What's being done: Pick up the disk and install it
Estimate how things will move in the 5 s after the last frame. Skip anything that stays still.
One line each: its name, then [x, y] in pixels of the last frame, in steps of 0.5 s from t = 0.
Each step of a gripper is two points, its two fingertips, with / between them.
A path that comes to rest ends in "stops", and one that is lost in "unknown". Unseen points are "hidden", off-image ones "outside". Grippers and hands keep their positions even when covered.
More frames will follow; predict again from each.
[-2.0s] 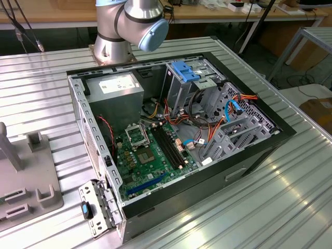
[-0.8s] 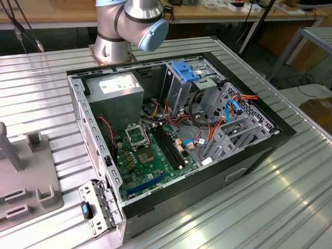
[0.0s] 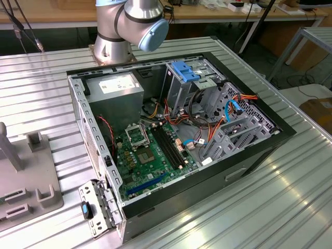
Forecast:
hard disk in blue caddy: hidden hidden hidden hidden hidden hidden hidden hidden [4, 57] [8, 51] [18, 48]

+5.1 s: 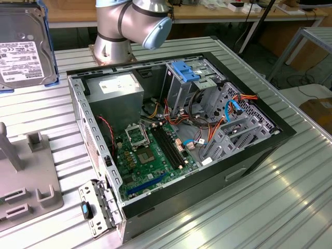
hard disk in blue caddy: [20, 47] [43, 45] [62, 43] [77, 41] [85, 40] [86, 40] [94, 40] [103, 39] [107, 38] stops
gripper: outside [20, 16]/[22, 26] [52, 15]/[55, 24] [70, 15]/[74, 23] [72, 15]/[76, 23] [72, 15]/[76, 23] [81, 14]/[85, 22] [89, 14]/[93, 22] [96, 14]/[101, 22] stops

